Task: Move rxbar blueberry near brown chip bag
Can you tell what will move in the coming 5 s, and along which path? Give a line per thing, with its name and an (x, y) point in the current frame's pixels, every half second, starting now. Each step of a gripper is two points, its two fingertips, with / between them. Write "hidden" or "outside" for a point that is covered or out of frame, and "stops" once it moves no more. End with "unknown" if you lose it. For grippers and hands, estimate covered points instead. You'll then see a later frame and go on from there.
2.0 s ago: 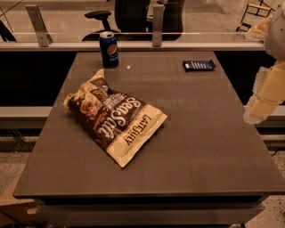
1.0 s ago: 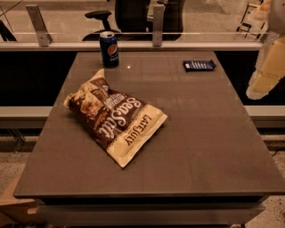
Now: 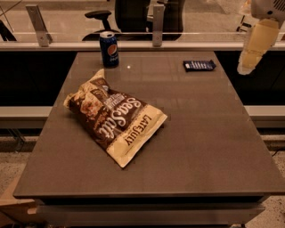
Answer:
robot gripper with yellow fingers: (244, 72)/(241, 11) (236, 72)/(236, 17) (226, 78)/(231, 28) (218, 83)/(225, 37) (215, 82)/(222, 38) (212, 81)/(218, 39) (213, 72)/(217, 34) (217, 66)/(220, 31) (216, 65)/(219, 31) (214, 67)/(216, 34) (212, 68)/(213, 37)

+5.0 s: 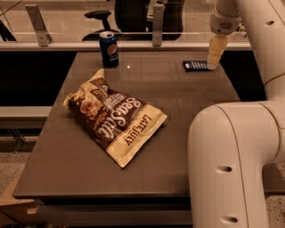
robot gripper with yellow fingers: (212, 68)/(213, 37) (210, 70)/(211, 39) (209, 73)/(209, 42) (207, 76)/(207, 45) (204, 81)/(204, 49) (200, 83)/(198, 51) (197, 83)/(195, 52) (197, 82)/(195, 52) (198, 83)/(195, 53) (199, 85)/(196, 54) (199, 88)/(195, 57)

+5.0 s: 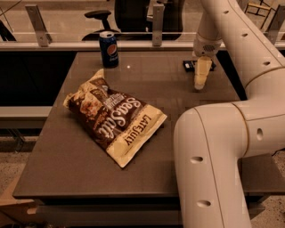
dark blue RXBAR snack bar: (199, 66) (199, 66) (199, 68) (199, 69) (199, 70) (202, 63) (204, 57) (206, 52) (205, 46) (205, 44) (204, 53)
robot gripper with yellow fingers: (199, 88)/(195, 57) (196, 86)/(193, 59) (194, 83)/(192, 63) (193, 76)/(193, 66) (193, 74)/(193, 66) (195, 69)/(195, 60) (198, 63)/(197, 54) (198, 57)/(198, 49) (197, 52)/(197, 44) (197, 52)/(196, 42) (196, 61)/(196, 51)

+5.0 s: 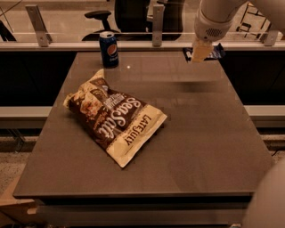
dark blue RXBAR snack bar: (204, 53) (204, 69) (205, 75) (203, 77) (201, 82) (198, 88) (196, 95) (193, 101) (192, 107) (191, 113) (191, 114)
robot gripper with yellow fingers: (196, 61)/(196, 51) (197, 77)/(196, 66) (198, 83)/(197, 72) (196, 85)/(195, 74) (194, 90)/(193, 78) (191, 96)/(190, 84) (188, 104)/(188, 91) (186, 109)/(185, 96) (184, 114)/(184, 102) (183, 119)/(183, 108) (183, 121)/(183, 110)

